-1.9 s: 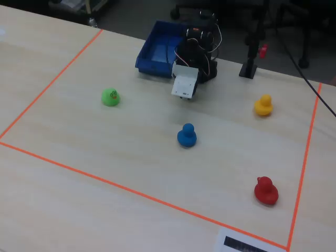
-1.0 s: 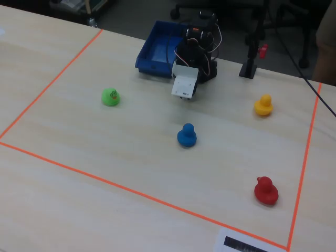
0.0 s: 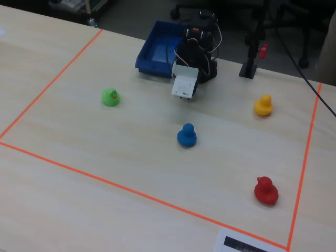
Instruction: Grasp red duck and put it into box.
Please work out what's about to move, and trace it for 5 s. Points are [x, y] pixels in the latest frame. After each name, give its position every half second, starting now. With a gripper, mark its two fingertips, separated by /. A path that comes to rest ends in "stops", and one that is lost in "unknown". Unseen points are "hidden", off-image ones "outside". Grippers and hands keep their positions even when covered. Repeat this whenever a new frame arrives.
red rubber duck: [266, 192] [266, 192] [266, 192] [266, 192] [266, 192] [266, 192] [266, 192] [266, 192] [263, 192] [259, 193] [221, 164]
black robot gripper: [186, 98]/[189, 99] [186, 98]/[189, 99] [186, 98]/[189, 99] [186, 98]/[189, 99] [200, 104]/[215, 102] [227, 126]/[249, 122] [247, 160]/[271, 154] [254, 177]/[276, 170] [254, 184]/[271, 177] [252, 189]/[264, 183] [215, 160]/[226, 159]

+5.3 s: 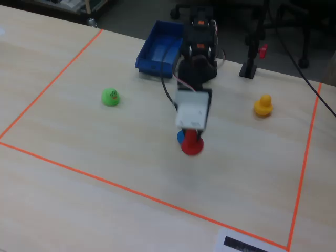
red rubber duck: [192, 142] [109, 74] [118, 14] [146, 13] [162, 22] [164, 31] [166, 40] [169, 49] stops
black robot gripper: [186, 139]/[198, 140] [108, 65]/[118, 69] [118, 11]/[122, 14] [146, 11]/[148, 14] [162, 18]/[163, 22] [157, 35]/[159, 37] [151, 51]/[155, 53] [145, 68]/[151, 69] [159, 78]/[163, 79] [172, 88]/[176, 89] [185, 98]/[188, 99]

